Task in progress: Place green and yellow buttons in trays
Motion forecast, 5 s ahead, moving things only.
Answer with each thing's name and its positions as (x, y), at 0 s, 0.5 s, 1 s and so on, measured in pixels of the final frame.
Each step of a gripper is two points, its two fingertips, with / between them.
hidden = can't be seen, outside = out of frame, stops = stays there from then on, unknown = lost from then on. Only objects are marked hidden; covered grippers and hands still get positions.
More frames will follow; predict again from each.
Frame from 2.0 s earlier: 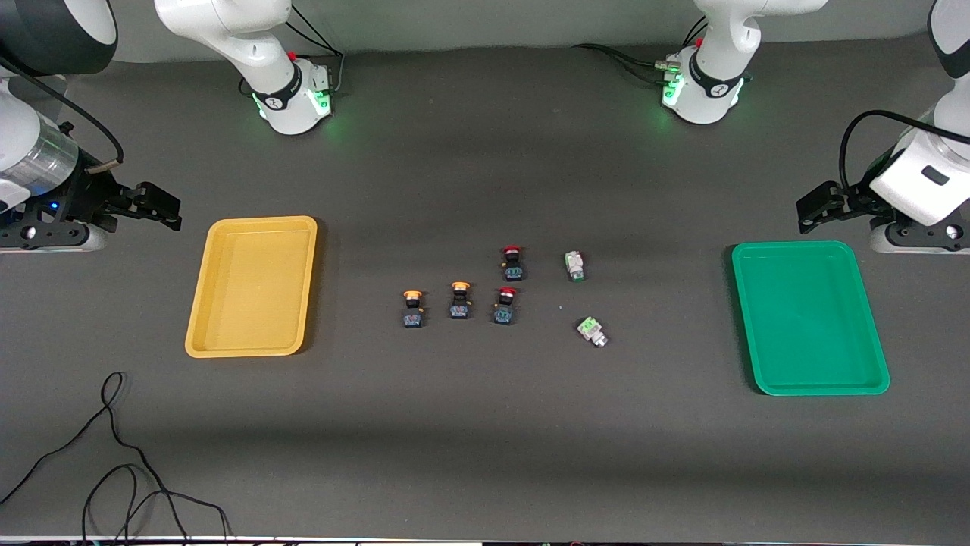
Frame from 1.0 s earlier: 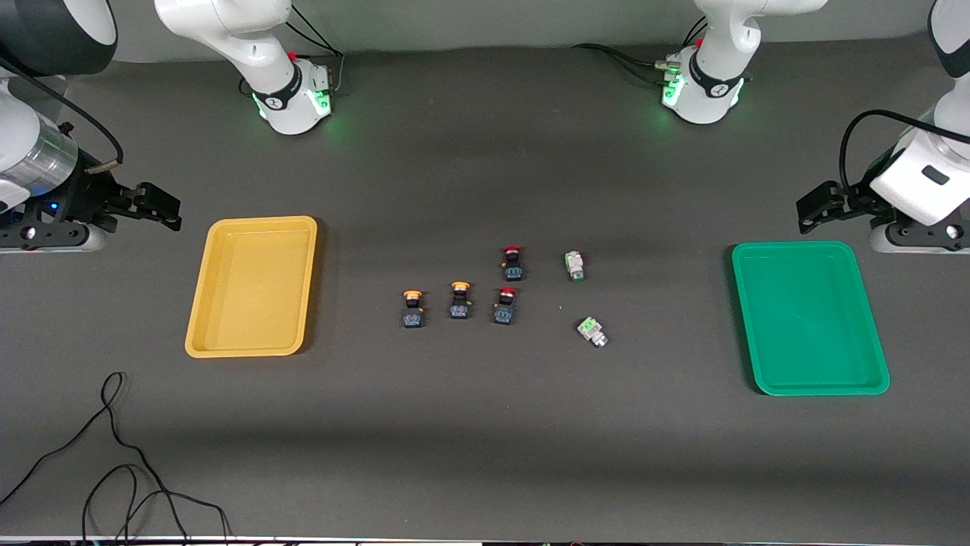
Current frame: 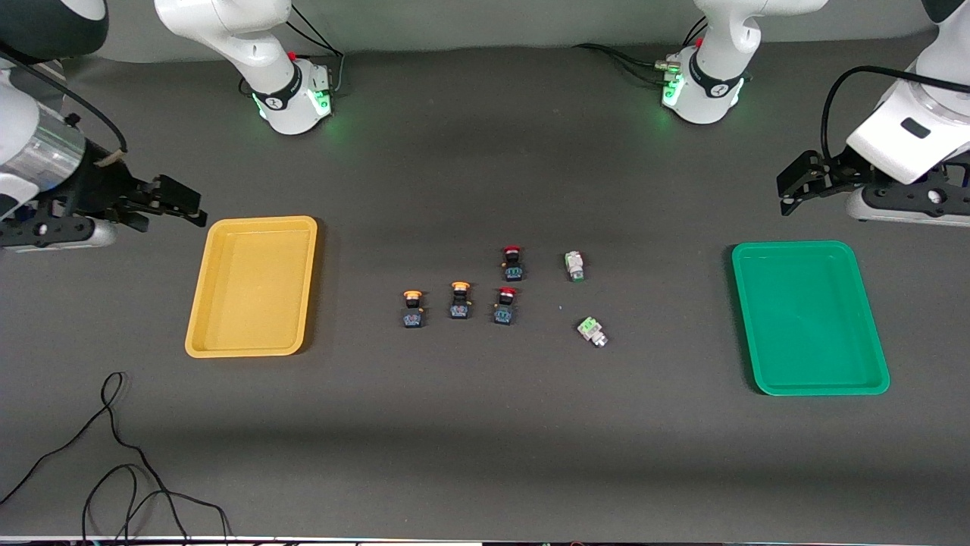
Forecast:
yellow-capped black button: (412, 308) (412, 308) (412, 308) (412, 308) (413, 308) (409, 307) (374, 303) (304, 297) (235, 292) (267, 288) (274, 291)
green and white button: (574, 265) (574, 265) (574, 265) (574, 265) (574, 265) (574, 265) (574, 265) hidden hidden hidden (668, 256)
robot's left gripper: (787, 211)/(857, 216) (783, 198)/(851, 203) (739, 226)/(801, 234) (662, 236)/(720, 237) (583, 240)/(634, 238) (583, 256)/(627, 253) (567, 268)/(607, 263) (553, 266)/(590, 263) (565, 268)/(578, 266) (575, 268)/(589, 266) (658, 258)/(675, 256)
robot's right gripper: (149, 227)/(203, 222) (245, 244)/(296, 246) (333, 278)/(379, 281) (371, 306)/(412, 309) (393, 316)/(432, 318) (406, 319)/(422, 320) (353, 308)/(372, 311) (256, 285)/(277, 286) (221, 301)/(240, 299) (263, 298)/(280, 295) (263, 298)/(286, 295)

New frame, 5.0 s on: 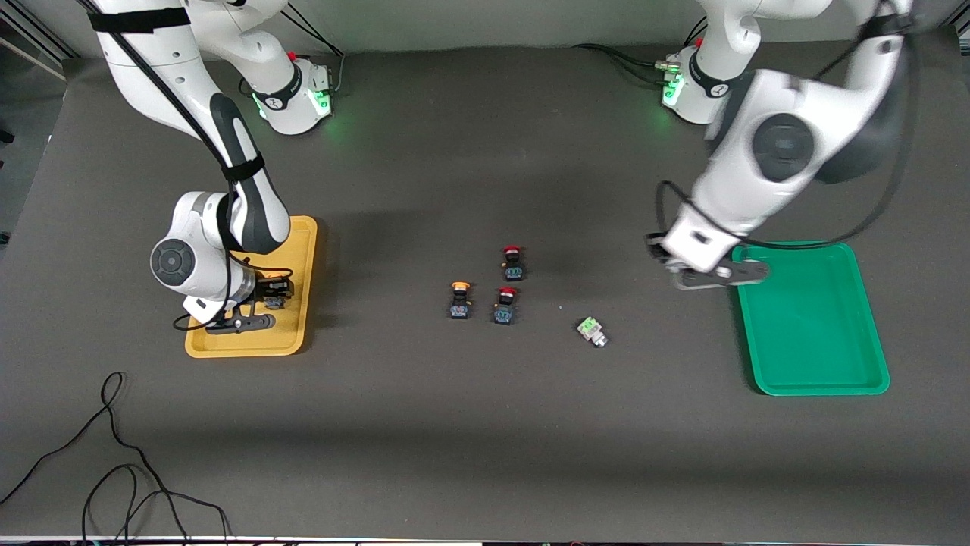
yellow-capped black button: (459, 299) (459, 299) (459, 299) (459, 299) (459, 299) (459, 300) (422, 293) (292, 269) (177, 257) (187, 284) (214, 293)
green and white button: (668, 256) (725, 278) (782, 300) (786, 316) (775, 322) stops
robot's left gripper: (662, 259)/(680, 257) (774, 271)/(793, 272) (802, 298)/(820, 300) (771, 319)/(786, 321) (767, 324)/(792, 328) (798, 313)/(846, 319) (777, 303)/(829, 303) (628, 296)/(674, 285) (588, 318)/(628, 302) (573, 333)/(608, 316) (579, 337)/(601, 327)
robot's right gripper: (263, 298)/(287, 295) (248, 293)/(288, 289) (310, 286)/(353, 290) (408, 300)/(450, 307) (434, 310)/(472, 316) (441, 302)/(477, 307) (444, 306)/(461, 309) (326, 271)/(346, 274) (169, 265)/(188, 262) (179, 299)/(198, 296) (222, 304)/(238, 300)

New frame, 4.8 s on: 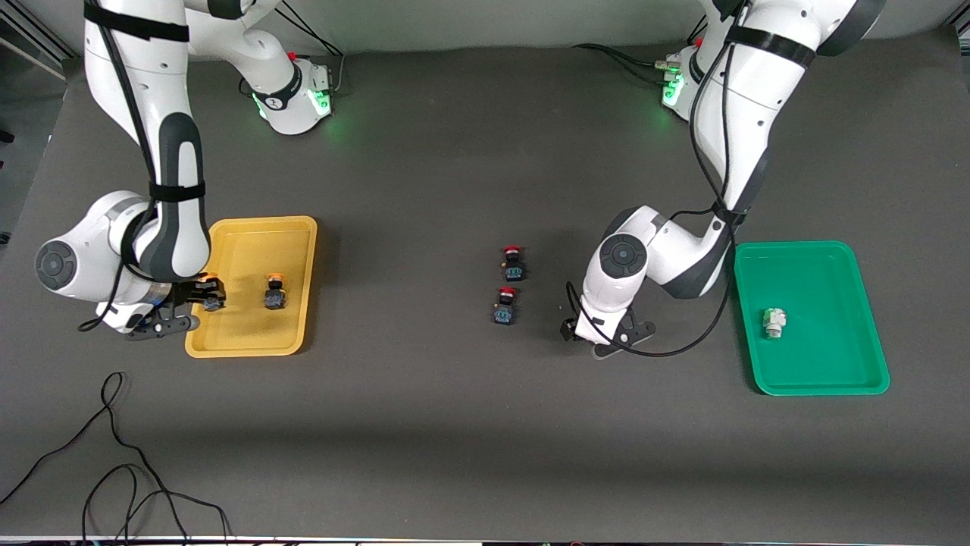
yellow-capped black button: (211, 293) (220, 294) (229, 296) (239, 297) stops
robot's left gripper: (574, 337)/(607, 321) (583, 337)/(598, 330) (628, 321)/(646, 314) (778, 302)/(801, 301) (824, 320)/(844, 321) (806, 324)/(837, 325) (867, 296)/(922, 300) (894, 238)/(967, 246) (841, 240)/(911, 252) (816, 242)/(885, 250) (814, 243)/(881, 243)
robot's right gripper: (207, 300)/(223, 296) (230, 306)/(247, 302) (184, 295)/(221, 286) (130, 270)/(179, 266) (76, 243)/(128, 240) (96, 240)/(150, 236) (95, 244)/(149, 241) (79, 251)/(134, 247) (82, 235)/(140, 231) (100, 221)/(157, 213) (116, 211)/(174, 204)

